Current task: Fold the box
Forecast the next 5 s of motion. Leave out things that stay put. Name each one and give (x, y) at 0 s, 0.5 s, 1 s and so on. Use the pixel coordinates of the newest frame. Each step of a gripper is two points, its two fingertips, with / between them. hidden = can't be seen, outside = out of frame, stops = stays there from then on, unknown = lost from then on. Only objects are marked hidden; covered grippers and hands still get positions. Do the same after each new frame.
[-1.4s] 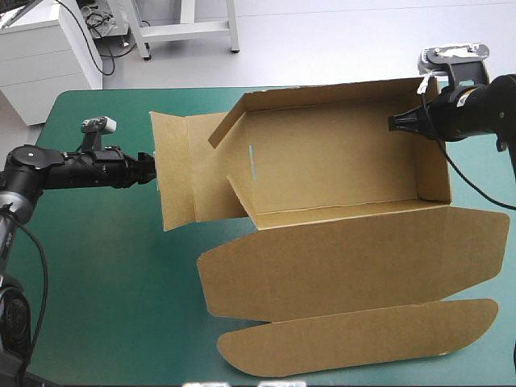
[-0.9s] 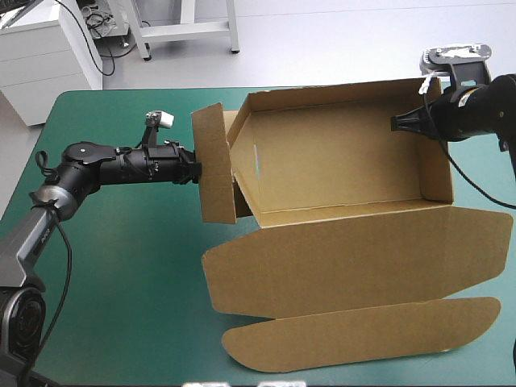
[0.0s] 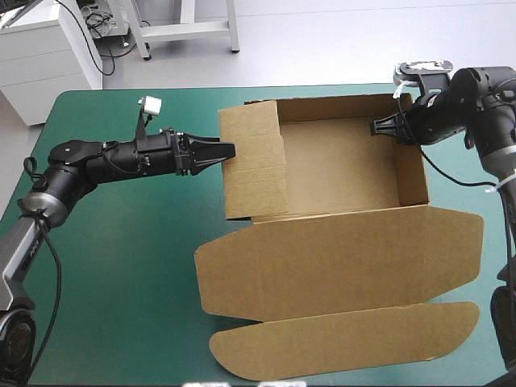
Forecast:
brown cardboard box: (334, 237) (330, 238) (306, 243) (287, 254) (278, 264) (283, 266) (296, 263) (298, 258) stops
left gripper: (235, 147)/(235, 153) (254, 147)/(254, 152) (241, 146)/(238, 151) (224, 158)/(217, 160) (216, 174)/(208, 174) (223, 178)/(210, 178) (237, 173)/(214, 174) (240, 164)/(212, 165) (201, 105)/(189, 129) (157, 175)/(149, 191) (113, 263)/(107, 266)
right gripper: (398, 142)/(408, 141) (393, 144)/(402, 143) (370, 148)/(380, 148) (349, 159)/(358, 158) (336, 172)/(344, 171) (330, 173)/(344, 172) (324, 162)/(352, 161) (328, 148)/(357, 146) (337, 133)/(366, 130) (339, 147)/(361, 144) (341, 165)/(355, 163)

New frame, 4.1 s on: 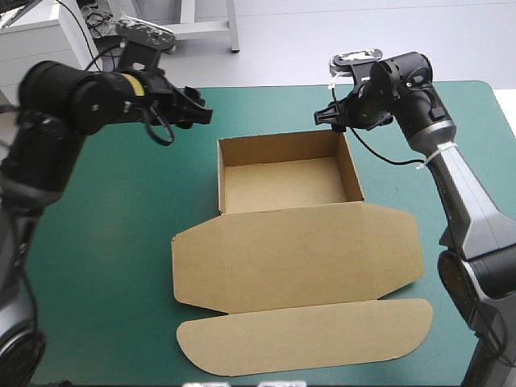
brown cardboard box: (298, 258) (298, 258) (298, 258) (316, 248) (420, 230) (453, 230) (463, 235) (472, 240) stops
left gripper: (196, 97)/(185, 124) (152, 185)/(144, 200) (108, 274)/(102, 276) (91, 309)/(86, 307) (91, 313)/(86, 311) (90, 314)/(86, 312) (90, 315)/(85, 312) (89, 315)/(84, 313) (94, 313)/(89, 310) stops
right gripper: (338, 131)/(367, 128) (340, 149)/(361, 146) (341, 167)/(355, 165) (362, 168)/(372, 166) (484, 171)/(488, 173) outside outside outside outside (449, 310)/(481, 305) (444, 314)/(470, 310)

